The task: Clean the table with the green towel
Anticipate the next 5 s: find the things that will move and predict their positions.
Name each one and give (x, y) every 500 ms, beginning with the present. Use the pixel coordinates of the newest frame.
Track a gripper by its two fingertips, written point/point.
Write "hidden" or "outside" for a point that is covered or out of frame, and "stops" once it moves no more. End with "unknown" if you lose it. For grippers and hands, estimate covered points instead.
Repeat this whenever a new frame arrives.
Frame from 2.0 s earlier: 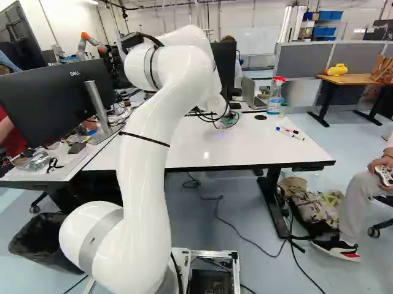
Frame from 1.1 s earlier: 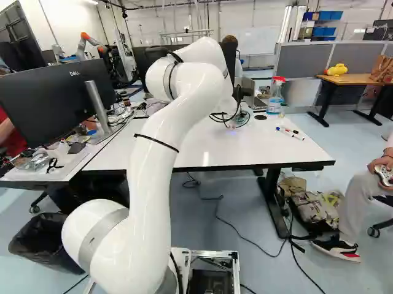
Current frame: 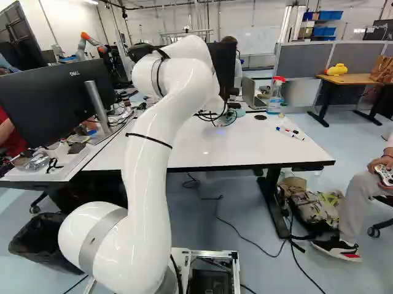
green towel: (233, 113) (226, 114) (221, 117) (222, 118) (227, 118) (231, 117) (235, 115) (233, 113) (229, 113) (224, 115) (221, 118)
robot's right gripper: (230, 116)/(232, 116) (222, 117)/(225, 117) (217, 119)/(219, 119) (220, 121)/(222, 121) (227, 120)/(230, 120) (235, 118)/(237, 119) (239, 116)/(241, 116) (233, 115)/(235, 115) (225, 115)/(228, 115) (221, 117)/(223, 117) (218, 120)/(221, 120)

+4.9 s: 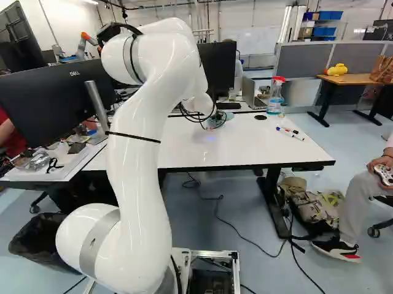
green towel: (222, 117) (219, 120) (220, 121) (222, 123) (227, 126) (230, 127) (229, 127) (225, 122) (216, 116) (207, 114) (198, 113)
robot's right gripper: (219, 120)/(221, 120) (218, 123)/(221, 123) (218, 121)/(221, 121) (221, 120)/(224, 120) (225, 123)/(228, 124) (228, 125)/(231, 126) (228, 125)/(231, 126) (223, 120)/(226, 120) (214, 113)/(217, 114) (205, 112)/(208, 112) (196, 111)/(199, 111)

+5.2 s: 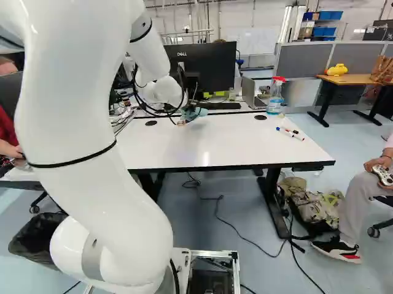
green towel: (195, 113) (186, 113) (177, 113) (169, 113) (161, 113) (153, 113) (146, 114) (142, 122) (139, 130) stops
robot's right gripper: (193, 111)/(196, 111) (185, 111)/(187, 111) (176, 112)/(179, 112) (168, 112)/(171, 112) (159, 112)/(162, 112) (151, 112)/(154, 112) (143, 112)/(146, 112) (137, 113)/(140, 112) (130, 113)/(147, 111) (128, 114)/(151, 110) (135, 114)/(158, 111)

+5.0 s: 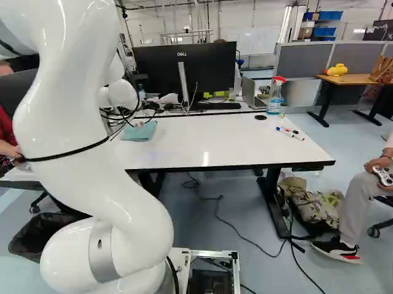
robot's right gripper: (135, 114)/(158, 111) (143, 114)/(166, 111) (152, 113)/(175, 111) (160, 113)/(183, 112) (169, 112)/(191, 112) (169, 113)/(192, 113) (169, 116)/(193, 115) (170, 121)/(194, 121) (169, 129)/(195, 129) (169, 136)/(195, 136) (168, 140)/(195, 140)

